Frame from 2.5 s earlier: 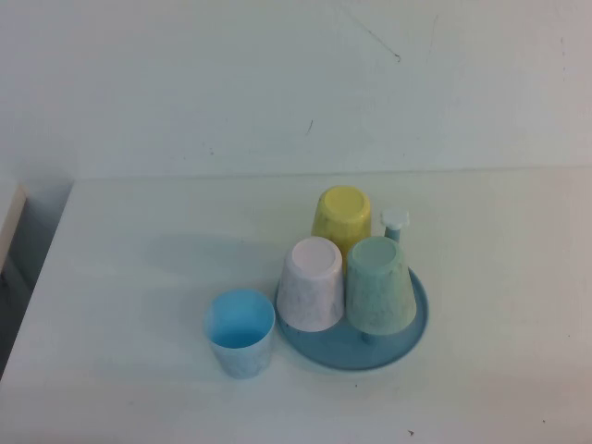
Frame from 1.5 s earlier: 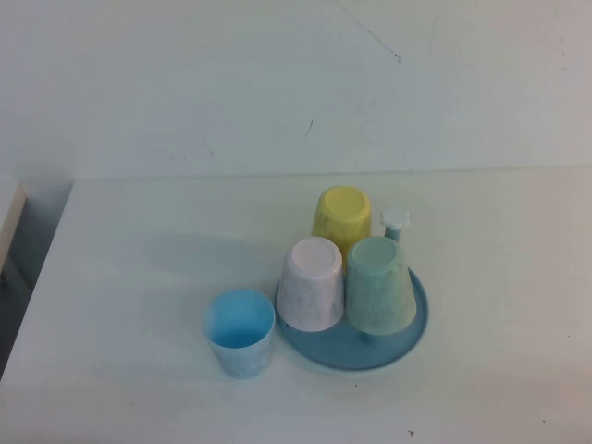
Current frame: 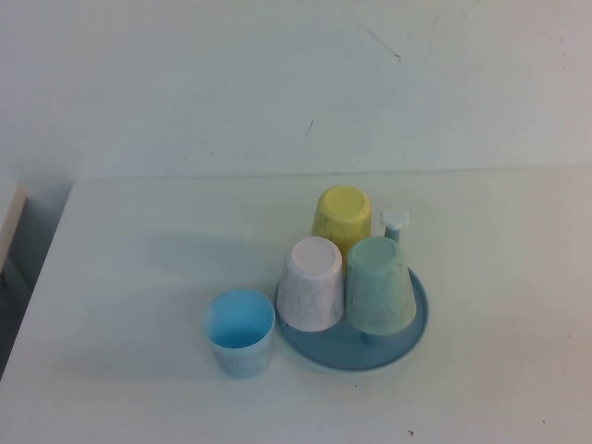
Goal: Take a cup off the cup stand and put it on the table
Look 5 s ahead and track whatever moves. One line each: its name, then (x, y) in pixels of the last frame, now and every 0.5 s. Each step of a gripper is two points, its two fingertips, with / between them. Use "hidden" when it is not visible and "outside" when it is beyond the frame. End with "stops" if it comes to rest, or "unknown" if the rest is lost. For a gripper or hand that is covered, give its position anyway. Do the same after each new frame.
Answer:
green plastic cup: (380, 285) (380, 285) (380, 285) (380, 285) (380, 285) (380, 287) (384, 288) (392, 246) (395, 148) (261, 134) (150, 227)
robot's left gripper: outside outside outside (39, 407)/(39, 407) (41, 395)/(41, 395) (46, 392)/(46, 392) (48, 392)/(48, 392) (74, 373)/(74, 373) (111, 324)/(111, 324) (93, 260)/(112, 244) (89, 255)/(104, 239)
robot's right gripper: outside outside (549, 286)/(549, 286) (440, 268)/(440, 239) (389, 296)/(381, 235) (376, 299)/(375, 245) (375, 298)/(375, 253) (387, 257)/(391, 213) (388, 148)/(410, 104) (267, 111)/(289, 92) (164, 203)/(180, 181)

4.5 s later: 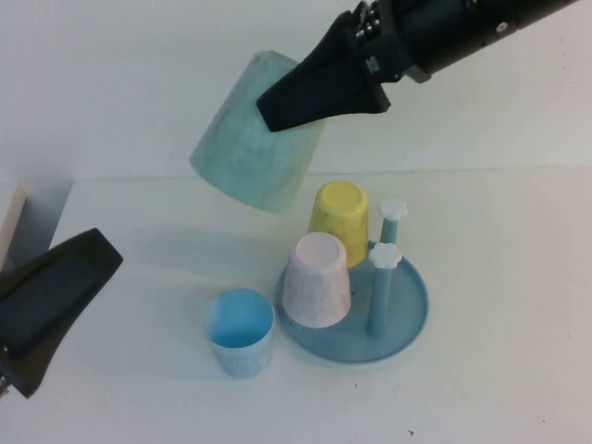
green plastic cup: (261, 134) (150, 227) (85, 228) (80, 241) (92, 253) (140, 238) (179, 242) (191, 259) (199, 260) stops
robot's left gripper: (93, 260)/(112, 244) (89, 255)/(104, 239) (87, 237)/(89, 233) (89, 238)/(89, 237) (112, 249)/(113, 249) (156, 224)/(157, 224) (211, 232)/(212, 233) (221, 267)/(222, 268) (213, 243)/(241, 249) (214, 165)/(217, 166) (187, 138)/(187, 138)
robot's right gripper: (267, 111)/(289, 92) (164, 203)/(180, 181) (119, 214)/(133, 185) (136, 212)/(144, 178) (309, 176)/(311, 171) (509, 251)/(510, 250) outside outside outside outside outside

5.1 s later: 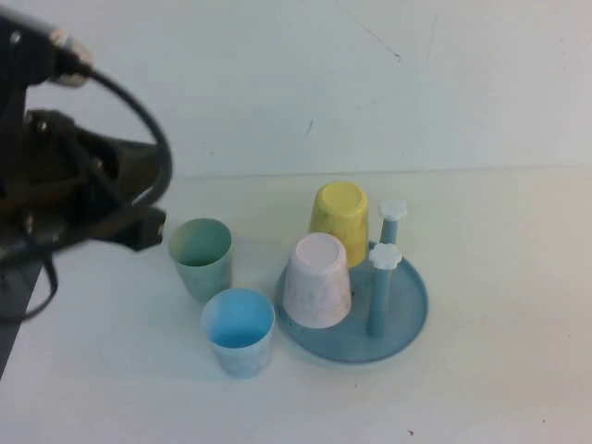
robot's left gripper: (166, 159)/(166, 160) (107, 263)/(107, 263) (86, 269)/(86, 269) (107, 284)/(108, 284) (13, 313)/(14, 313) outside outside stops

